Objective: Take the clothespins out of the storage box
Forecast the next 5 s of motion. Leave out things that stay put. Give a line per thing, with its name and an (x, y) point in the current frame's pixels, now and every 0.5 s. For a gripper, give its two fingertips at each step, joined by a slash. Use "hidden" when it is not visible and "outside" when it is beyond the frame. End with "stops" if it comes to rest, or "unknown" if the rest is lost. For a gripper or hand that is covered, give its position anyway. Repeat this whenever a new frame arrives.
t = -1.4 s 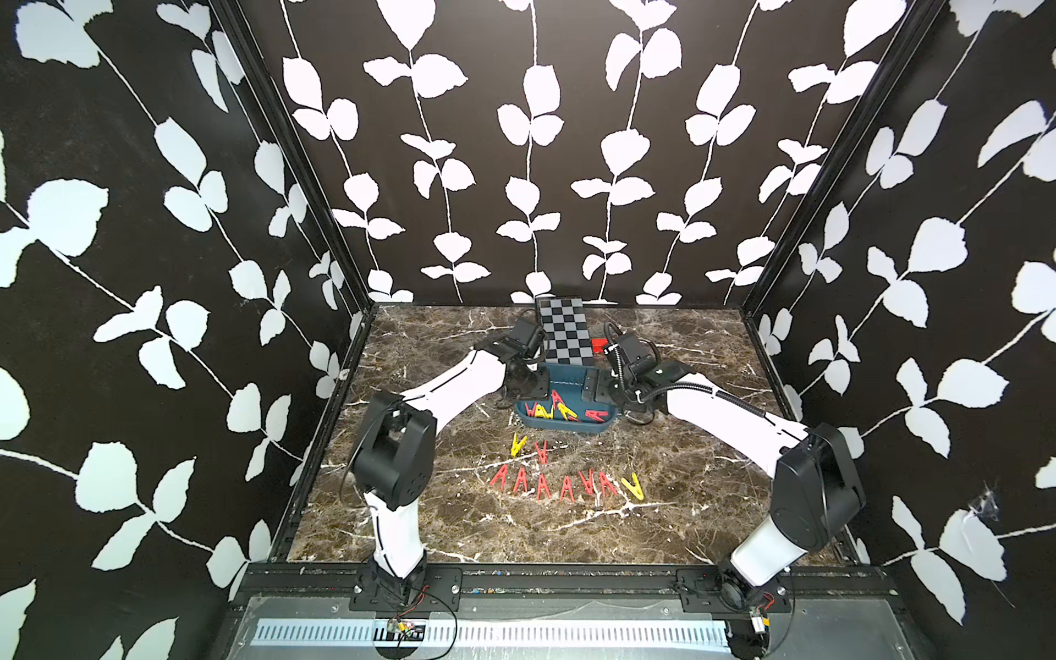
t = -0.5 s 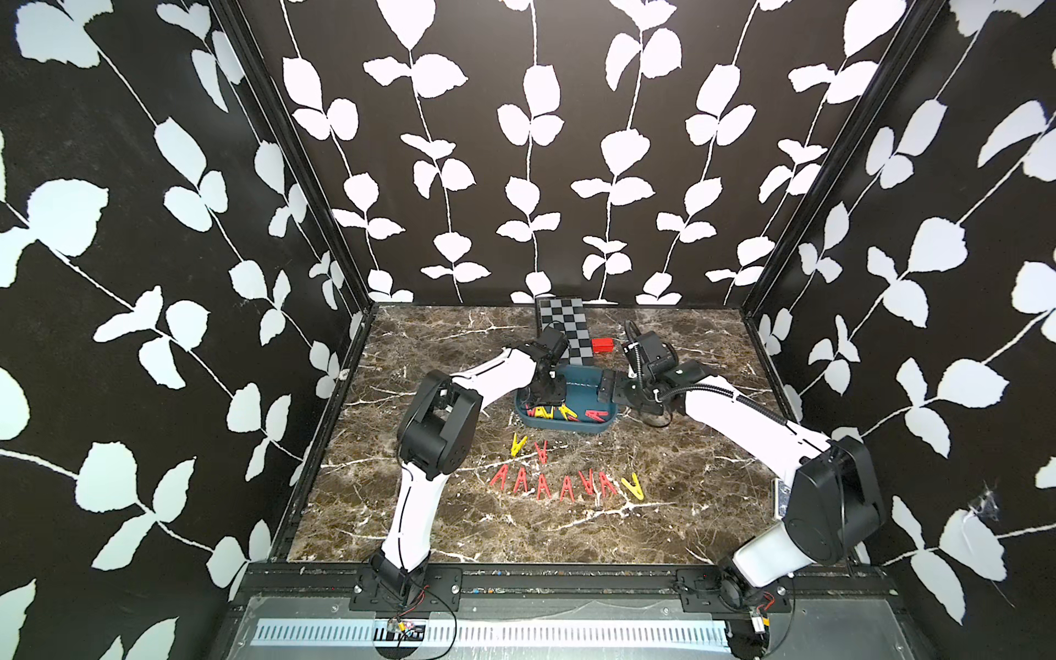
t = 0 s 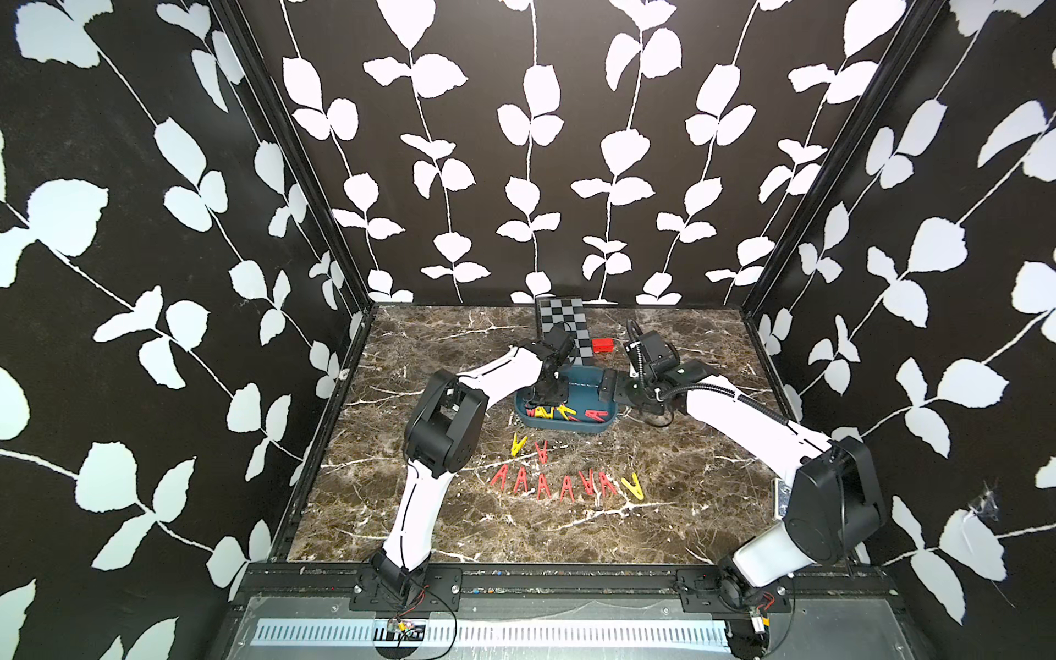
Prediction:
yellow clothespin: (546, 413) (544, 412) (542, 411) (540, 411) (546, 411) (550, 410) (553, 409) (551, 406) (549, 403) (548, 404) (563, 444)
left gripper: (546, 408)/(559, 404) (545, 406)/(559, 403) (543, 404)/(558, 401) (541, 403)/(558, 399) (545, 404)/(563, 401) (547, 405)/(561, 404) (549, 406)/(559, 406) (548, 403)/(557, 403) (546, 399)/(554, 399) (544, 399)/(553, 399) (558, 441)/(568, 441)
right gripper: (599, 398)/(606, 373) (596, 398)/(604, 374) (593, 399)/(603, 375) (591, 399)/(602, 376) (596, 408)/(606, 388) (596, 408)/(606, 389) (596, 408)/(606, 389) (594, 407)/(604, 389) (592, 406)/(602, 388) (592, 404)/(602, 386) (604, 424)/(610, 401)

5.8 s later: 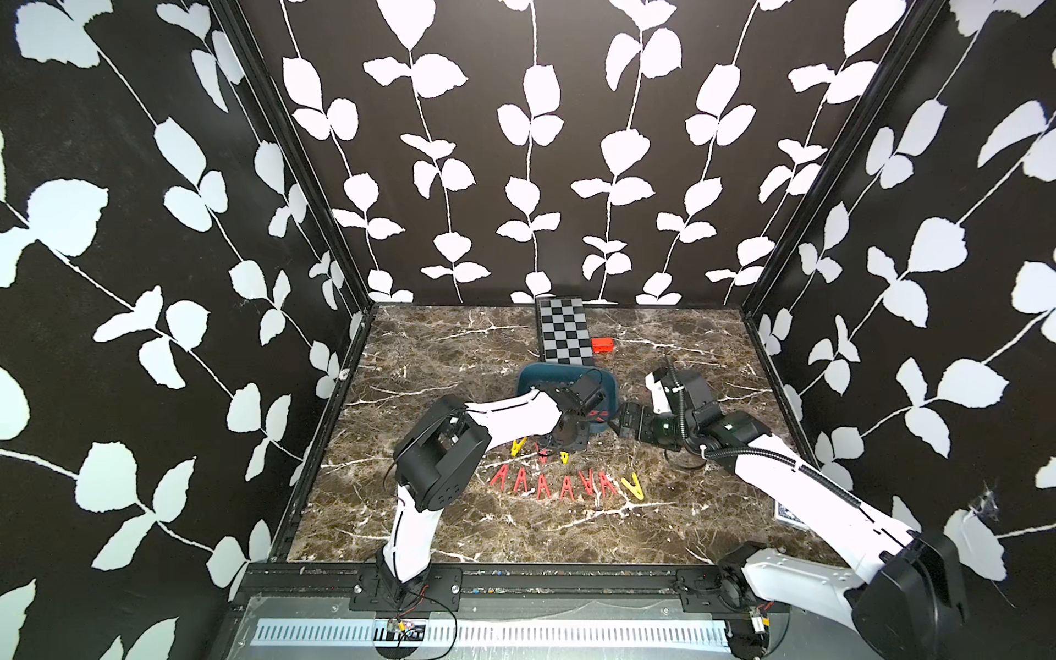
left gripper: (559, 452)/(571, 452) (557, 438)/(565, 427) (556, 423)/(560, 403) (548, 412)/(549, 385) (533, 408)/(533, 380) (530, 408)/(530, 380) (533, 409)/(533, 380) (539, 408)/(539, 380) stops
right gripper: (612, 431)/(622, 406) (597, 417)/(603, 393) (582, 403)/(584, 379) (570, 395)/(569, 373) (564, 396)/(561, 378) (560, 395)/(559, 382) (567, 394)/(566, 382) (578, 415)/(575, 403) (582, 445)/(578, 434) (581, 459)/(577, 449) (582, 460)/(575, 449)

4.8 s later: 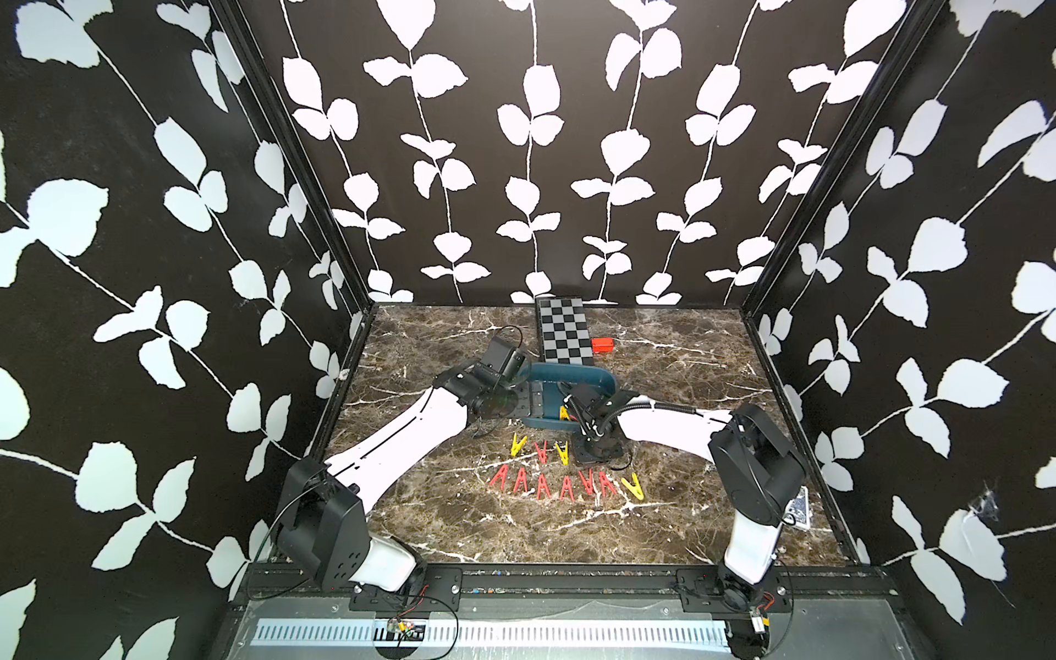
yellow clothespin: hidden hidden (535, 411) (535, 411) (535, 411) (537, 410) (541, 413) (545, 410) (544, 398) stops
yellow clothespin: (564, 413) (564, 413) (564, 413) (564, 413) (564, 413) (567, 412) (568, 414) (560, 409) (553, 396) stops
red clothespin: hidden hidden hidden (573, 417) (573, 417) (574, 417) (576, 417) (564, 398) stops
left gripper: (540, 414)/(540, 384) (541, 413)/(542, 384) (546, 409)/(548, 381) (541, 404)/(542, 379) (526, 403)/(531, 386) (524, 401)/(532, 390) (522, 405)/(531, 395) (520, 413)/(528, 403) (521, 406)/(529, 396) (525, 402)/(533, 390) (531, 403)/(538, 386)
right gripper: (581, 460)/(576, 450) (581, 457)/(574, 442) (580, 443)/(577, 418) (585, 425)/(586, 397) (587, 419)/(589, 393) (587, 418)/(589, 391) (587, 416)/(590, 388) (591, 417)/(593, 389) (592, 419)/(596, 392) (589, 416)/(591, 389) (583, 409)/(582, 382)

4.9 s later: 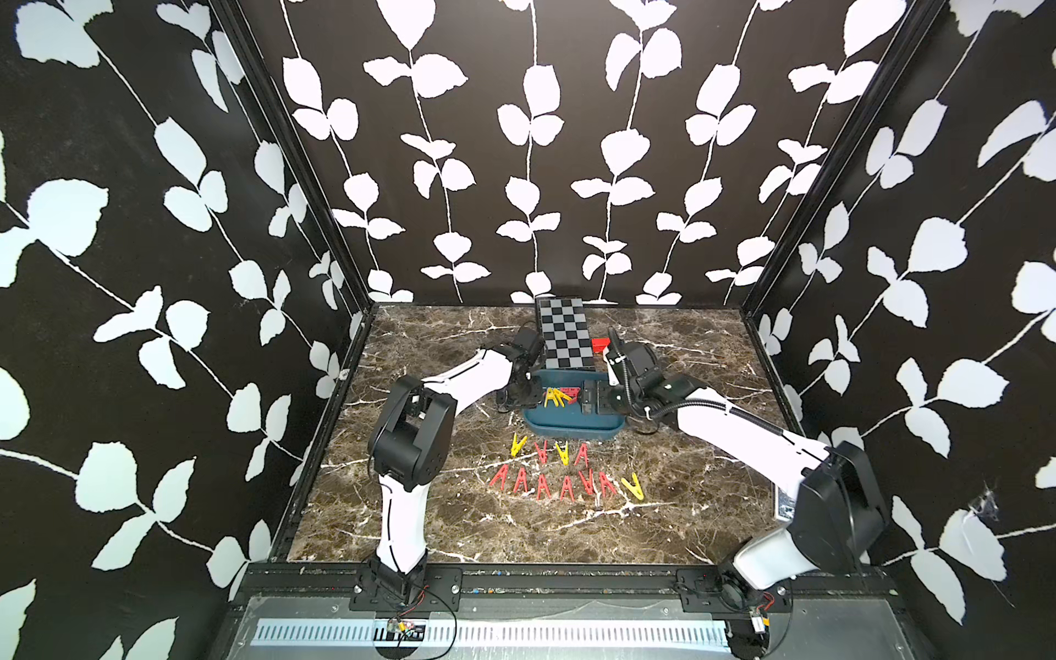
left gripper: (530, 404)/(538, 388) (538, 393)/(540, 371) (535, 384)/(536, 360) (523, 386)/(521, 361) (523, 386)/(522, 361) (525, 386)/(523, 361) (526, 386)/(524, 361) (535, 389)/(535, 365) stops
right gripper: (584, 411)/(584, 383) (573, 399)/(571, 375) (569, 401)/(566, 378) (569, 404)/(566, 387) (575, 403)/(572, 391) (580, 402)/(577, 392) (585, 400)/(583, 390) (604, 411)/(602, 401) (598, 447)/(595, 437) (601, 459)/(598, 449) (605, 462)/(599, 452)

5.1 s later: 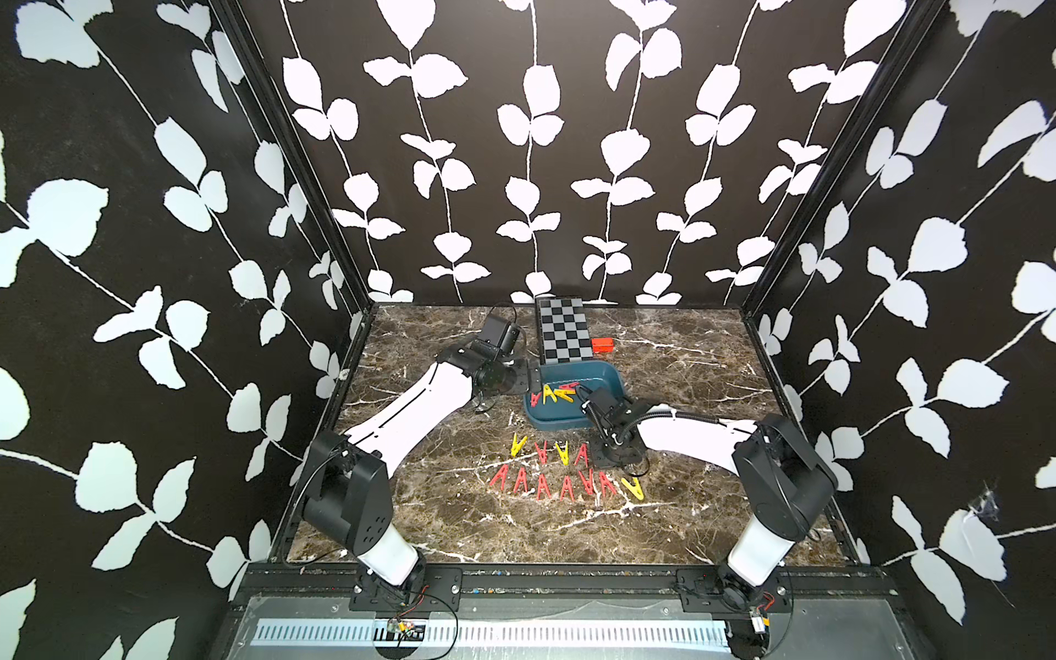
left gripper: (540, 391)/(538, 366) (540, 391)/(538, 366) (542, 392)/(542, 368) (544, 396)/(552, 382) (542, 401)/(559, 398) (544, 401)/(557, 399) (547, 400)/(557, 398) (557, 402)/(567, 400) (586, 429)/(596, 427) (613, 451)/(623, 449) (619, 458)/(630, 457)
right gripper: (606, 462)/(599, 452) (601, 459)/(595, 442) (599, 447)/(595, 423) (602, 428)/(604, 400) (608, 421)/(614, 395) (611, 423)/(617, 396) (615, 426)/(621, 400) (620, 438)/(625, 411) (635, 458)/(634, 431) (657, 485)/(653, 457) (664, 493)/(659, 465)

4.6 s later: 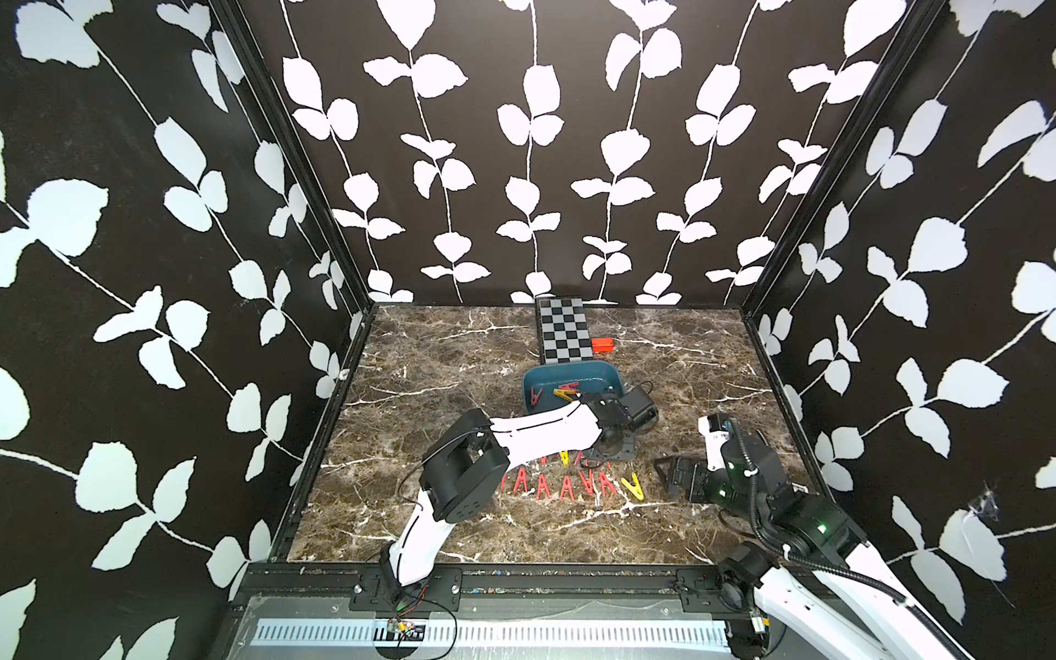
left gripper: (619, 455)/(629, 454) (619, 459)/(630, 457) (619, 463)/(632, 461) (617, 445)/(636, 440) (599, 416)/(610, 398) (572, 403)/(573, 376) (549, 400)/(548, 373) (537, 402)/(535, 373) (534, 404)/(532, 375) (537, 403)/(535, 374) (549, 400)/(547, 372)
right gripper: (662, 490)/(657, 462) (665, 494)/(660, 466) (668, 498)/(663, 469) (659, 486)/(656, 457) (625, 448)/(627, 420) (593, 418)/(594, 393) (575, 407)/(568, 385) (568, 405)/(558, 386) (567, 405)/(559, 391) (569, 401)/(563, 390) (592, 418)/(589, 405)

